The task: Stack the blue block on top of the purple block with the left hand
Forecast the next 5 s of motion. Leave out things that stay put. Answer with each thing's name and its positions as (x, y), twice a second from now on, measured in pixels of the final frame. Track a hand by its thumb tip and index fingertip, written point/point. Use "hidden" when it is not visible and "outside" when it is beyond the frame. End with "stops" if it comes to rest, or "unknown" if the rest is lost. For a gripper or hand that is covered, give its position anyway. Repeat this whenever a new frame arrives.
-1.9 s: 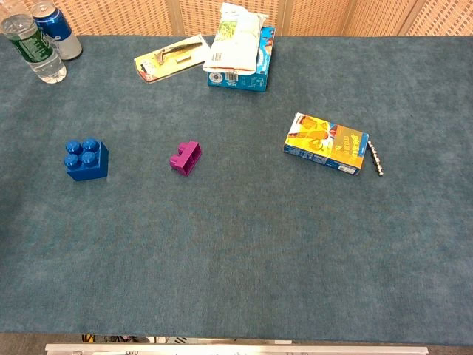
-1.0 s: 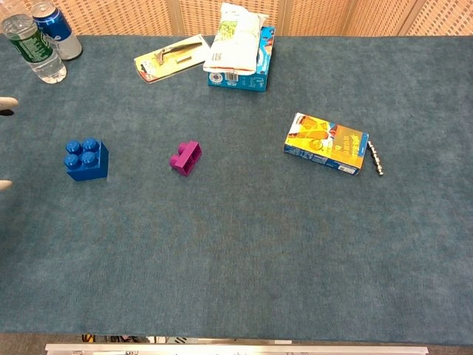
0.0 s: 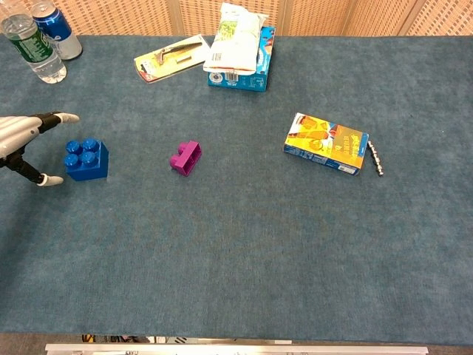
blue block: (86, 159) (86, 159) (102, 141) (125, 118) (134, 115) stops
left robot hand: (62, 180)/(78, 119) (78, 177)/(92, 138) (96, 159)/(100, 121) (120, 134)/(123, 98) (127, 130)/(136, 93) (124, 142)/(143, 90) (128, 170)/(154, 131) (148, 172)/(174, 133) (161, 172)/(188, 135) (168, 172)/(189, 141) (173, 175)/(189, 147)

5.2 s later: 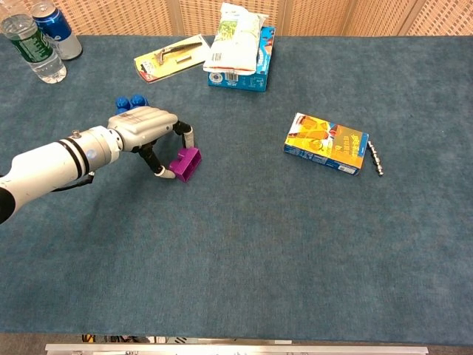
purple block: (186, 164) (180, 158) (171, 158) (166, 152) (159, 147) (156, 148) (157, 154) stops
left robot hand: (174, 176)/(190, 148) (168, 169)/(184, 141) (157, 171)/(177, 142) (151, 163)/(176, 135) (144, 160)/(172, 133) (140, 163)/(172, 137) (140, 171)/(175, 142) (139, 178)/(180, 136) (132, 152)/(168, 113) (111, 130)/(134, 79) (116, 129)/(134, 79)

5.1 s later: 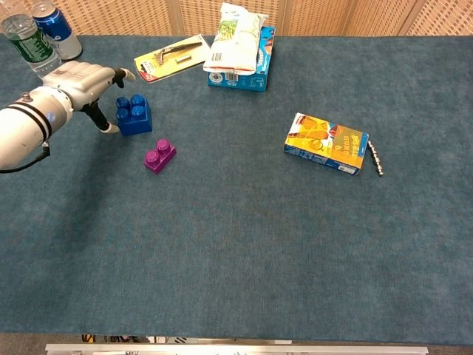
blue block: (134, 115) (134, 115) (137, 115) (136, 115) (134, 120) (136, 141) (143, 141) (151, 143) (155, 144) (160, 148) (164, 150)
left robot hand: (118, 129)/(135, 80) (121, 129)/(131, 91) (125, 131)/(131, 96) (122, 132)/(130, 95) (117, 137)/(131, 98) (115, 154)/(139, 117) (122, 153)/(147, 119) (129, 154)/(156, 121) (133, 154)/(160, 123) (138, 157)/(165, 126) (141, 159)/(169, 130)

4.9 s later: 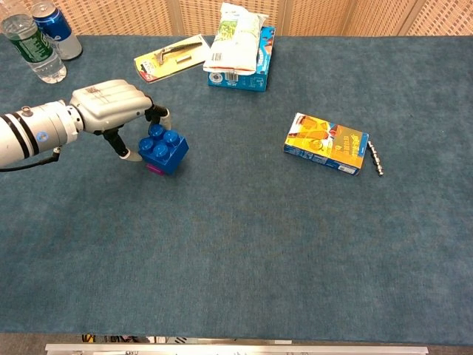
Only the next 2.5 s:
blue block: (163, 149) (165, 154) (163, 155) (177, 162) stops
left robot hand: (141, 158)/(169, 129) (143, 163)/(169, 133) (142, 165)/(168, 134) (126, 151)/(158, 106) (91, 120)/(109, 66) outside

